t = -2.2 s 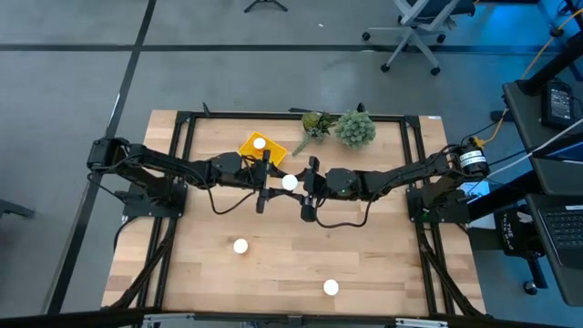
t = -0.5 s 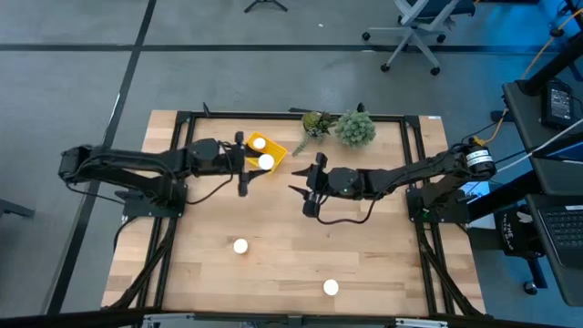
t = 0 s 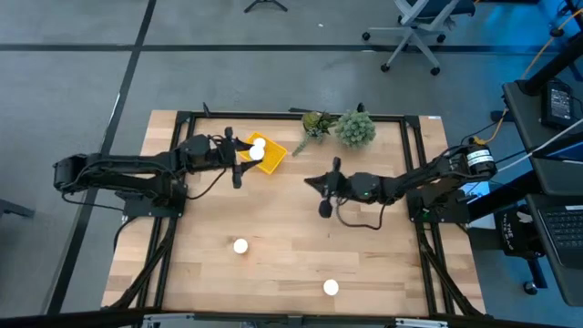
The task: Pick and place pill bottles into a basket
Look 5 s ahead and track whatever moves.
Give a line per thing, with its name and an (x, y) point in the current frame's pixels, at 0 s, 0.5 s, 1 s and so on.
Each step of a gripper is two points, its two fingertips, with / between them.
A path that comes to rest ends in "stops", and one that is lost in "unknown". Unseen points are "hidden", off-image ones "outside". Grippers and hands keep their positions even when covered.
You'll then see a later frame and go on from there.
white-capped pill bottle: (257, 156) (261, 150) (265, 150) (269, 149) stops
robot's left gripper: (260, 148)/(262, 160) (263, 144)/(267, 154) (267, 142)/(272, 151) (269, 145)/(274, 153) stops

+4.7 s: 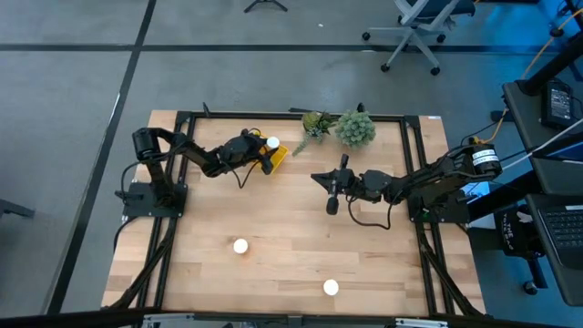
robot's left gripper: (272, 143)/(278, 150) (271, 143)/(279, 152) (271, 138)/(279, 148) (275, 135)/(281, 146) (267, 149)/(269, 160) (255, 179)/(254, 183) (248, 205)/(248, 205) (247, 216)/(247, 216) (232, 244)/(232, 244) (229, 265)/(229, 265) (231, 261)/(231, 271)
robot's right gripper: (311, 176)/(311, 175) (311, 176)/(311, 175) (311, 176)/(311, 175) (311, 176)/(311, 175) (310, 177)/(311, 176) (310, 177)/(311, 176) (311, 178)/(311, 177) (308, 184)/(308, 183) (302, 203)/(302, 202) (304, 211)/(304, 210) (305, 215)/(305, 214)

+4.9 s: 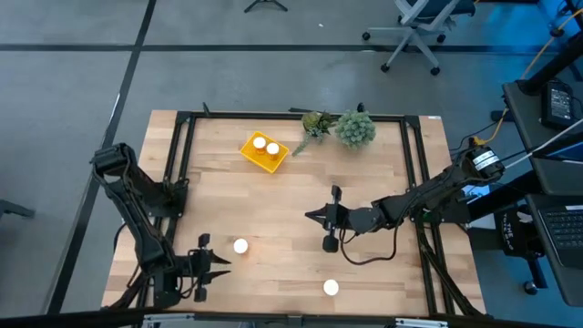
white-capped pill bottle: (240, 247) (240, 247) (240, 247) (240, 247) (240, 247) (240, 247) (242, 249) (240, 248) (237, 239) (242, 224) (250, 200)
robot's left gripper: (231, 263)/(231, 270) (231, 255)/(231, 275) (230, 240)/(234, 258) (239, 238)/(244, 255) (242, 236)/(248, 253) (245, 239)/(249, 251) (247, 243)/(250, 254) (246, 242)/(248, 255) (240, 231)/(241, 246) (249, 218)/(250, 231) (256, 197)/(258, 210)

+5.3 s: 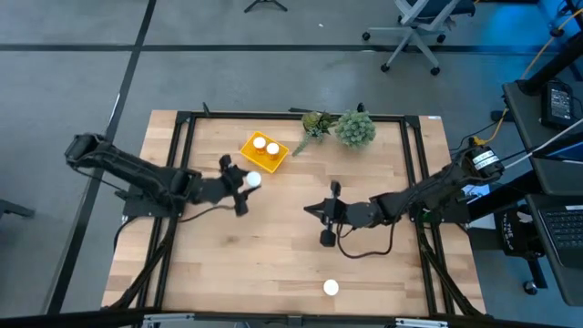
white-capped pill bottle: (253, 180) (254, 156) (252, 150) (249, 149) (252, 149) (254, 149) stops
robot's left gripper: (256, 174)/(260, 186) (256, 147)/(261, 157) (252, 142)/(259, 151) (251, 145)/(257, 153) (253, 145)/(260, 153) stops
robot's right gripper: (304, 210)/(304, 209) (302, 187)/(302, 186) (301, 178)/(302, 177) stops

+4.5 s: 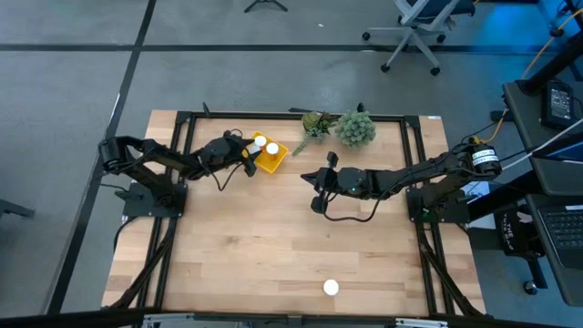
robot's left gripper: (255, 141)/(262, 151) (257, 144)/(263, 154) (259, 174)/(260, 179) (254, 215)/(254, 215) (248, 229)/(248, 229) (245, 235)/(245, 235) stops
robot's right gripper: (301, 177)/(301, 176) (301, 177)/(301, 176) (302, 181)/(303, 180) (312, 219)/(312, 218) (335, 249)/(335, 249) (340, 292)/(340, 292) (344, 309)/(344, 308) (340, 310)/(343, 302) (335, 312)/(343, 294) (327, 299)/(336, 283) (323, 294)/(332, 279)

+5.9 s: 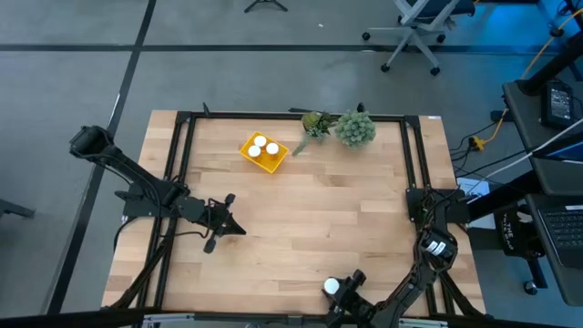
white-capped pill bottle: (331, 286) (331, 288) (331, 291) (323, 293) (303, 300) (284, 296) (282, 278) (288, 259) (295, 239) (297, 226) (295, 223)
robot's left gripper: (246, 233)/(246, 233) (246, 233)/(246, 233) (246, 232)/(246, 232) (247, 231)/(247, 232) (246, 233)/(246, 233) (241, 242)/(241, 242) (243, 243)/(243, 243) (243, 242)/(243, 243) (252, 223)/(251, 224) (257, 200)/(257, 204) (257, 192)/(258, 207)
robot's right gripper: (322, 289)/(330, 277) (323, 289)/(329, 278) (322, 292)/(330, 281) (320, 299)/(327, 287) (296, 305)/(302, 291) (275, 299)/(280, 285) (262, 289)/(267, 276) (270, 270)/(273, 257) (288, 246)/(289, 233) (288, 233)/(289, 221) (288, 232)/(287, 220)

